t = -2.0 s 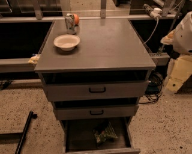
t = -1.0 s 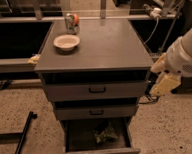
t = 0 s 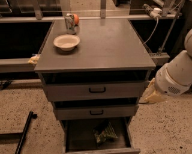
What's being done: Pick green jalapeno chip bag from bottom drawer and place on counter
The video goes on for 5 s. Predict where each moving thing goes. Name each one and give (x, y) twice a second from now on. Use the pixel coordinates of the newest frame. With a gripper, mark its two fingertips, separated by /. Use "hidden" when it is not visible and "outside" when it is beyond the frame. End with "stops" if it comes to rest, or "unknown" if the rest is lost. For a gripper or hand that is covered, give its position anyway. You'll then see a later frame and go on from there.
robot gripper with yellow fingers: (143, 97)/(144, 100) (133, 113)/(134, 116) (121, 126)/(122, 129) (115, 129)/(115, 131) (113, 126)/(114, 129) (112, 124)/(113, 126) (110, 122)/(110, 124) (109, 125)/(110, 127) (108, 128)/(108, 130) (106, 131)/(107, 134) (104, 133)/(105, 135)

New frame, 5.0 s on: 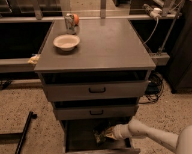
green jalapeno chip bag: (104, 133) (104, 133) (104, 133) (104, 133) (104, 133) (104, 134) (104, 134) (106, 136) (110, 137) (113, 137) (113, 136)
robot gripper with yellow fingers: (104, 133)/(105, 135) (104, 131)/(105, 136) (105, 128)/(105, 140) (107, 122)/(106, 145) (107, 120)/(106, 144) (107, 122)/(106, 143) (107, 124)/(107, 141) (109, 127)/(109, 139) (113, 130)/(112, 139) (116, 129)/(115, 138) (118, 127)/(117, 136)

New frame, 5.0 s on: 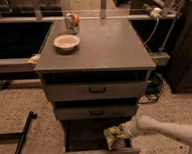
green jalapeno chip bag: (113, 136) (112, 136) (107, 139) (107, 138) (107, 134) (108, 109) (109, 95) (107, 89) (107, 72) (105, 51) (105, 35)
robot gripper with yellow fingers: (118, 127)/(117, 136) (117, 127)/(115, 138) (114, 130)/(112, 142) (114, 128)/(112, 140) (113, 123)/(112, 136) (117, 96)/(115, 111) (121, 81)/(117, 96) (119, 75)/(116, 90) (118, 57)/(114, 72) (116, 36)/(112, 51) (116, 23)/(110, 36)

